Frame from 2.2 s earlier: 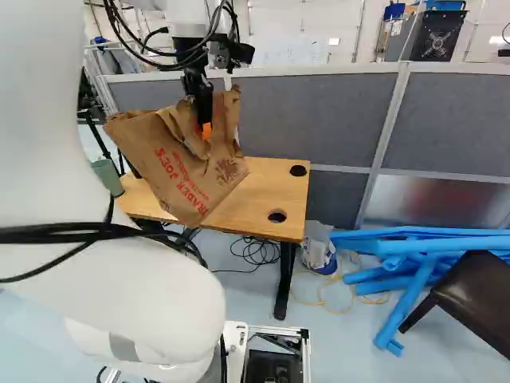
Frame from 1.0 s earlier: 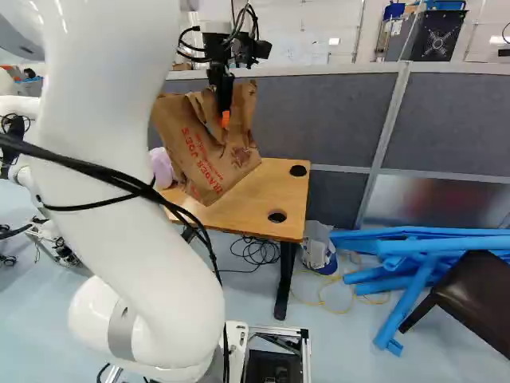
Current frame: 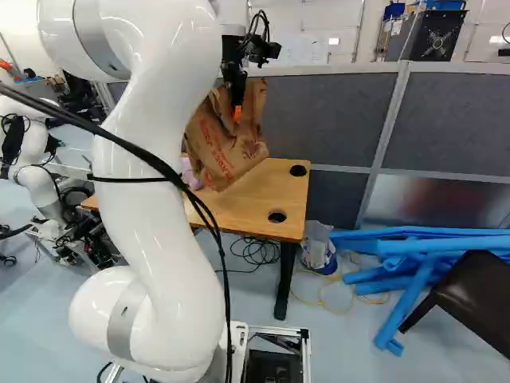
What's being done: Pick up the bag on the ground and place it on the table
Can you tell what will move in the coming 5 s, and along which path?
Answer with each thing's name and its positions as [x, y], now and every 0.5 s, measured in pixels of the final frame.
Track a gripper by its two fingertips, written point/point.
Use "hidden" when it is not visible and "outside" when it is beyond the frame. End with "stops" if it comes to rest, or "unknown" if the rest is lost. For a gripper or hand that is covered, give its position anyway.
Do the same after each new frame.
brown paper bag: [224, 136] [229, 140] [233, 148] [235, 155] [237, 161] stops
black gripper with orange fingertips: [237, 121]/[233, 118] [242, 127]/[238, 124] [246, 134]/[243, 131] [249, 141]/[245, 138] [251, 148]/[246, 144] [254, 150]/[244, 144] [257, 152]/[241, 144] [258, 149]/[237, 140] [257, 140]/[237, 132] [256, 133]/[236, 124] [254, 124]/[234, 114]

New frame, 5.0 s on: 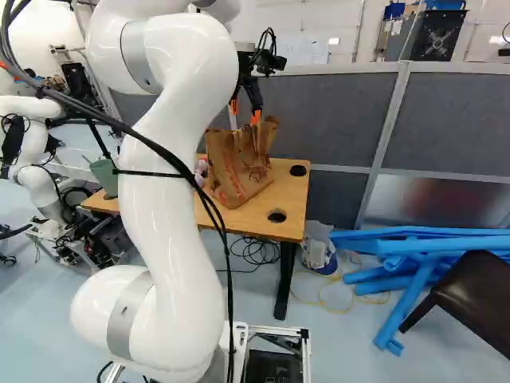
brown paper bag: [238, 164] [238, 164] [239, 161] [242, 156] [244, 150] [246, 144] stops

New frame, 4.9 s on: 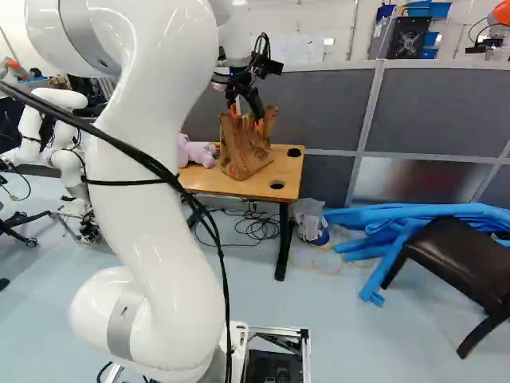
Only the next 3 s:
black gripper with orange fingertips: [259, 131]/[234, 118] [262, 138]/[234, 125] [264, 147]/[235, 134] [265, 155]/[237, 143] [265, 165]/[237, 152] [262, 172]/[232, 162] [261, 180]/[228, 171]

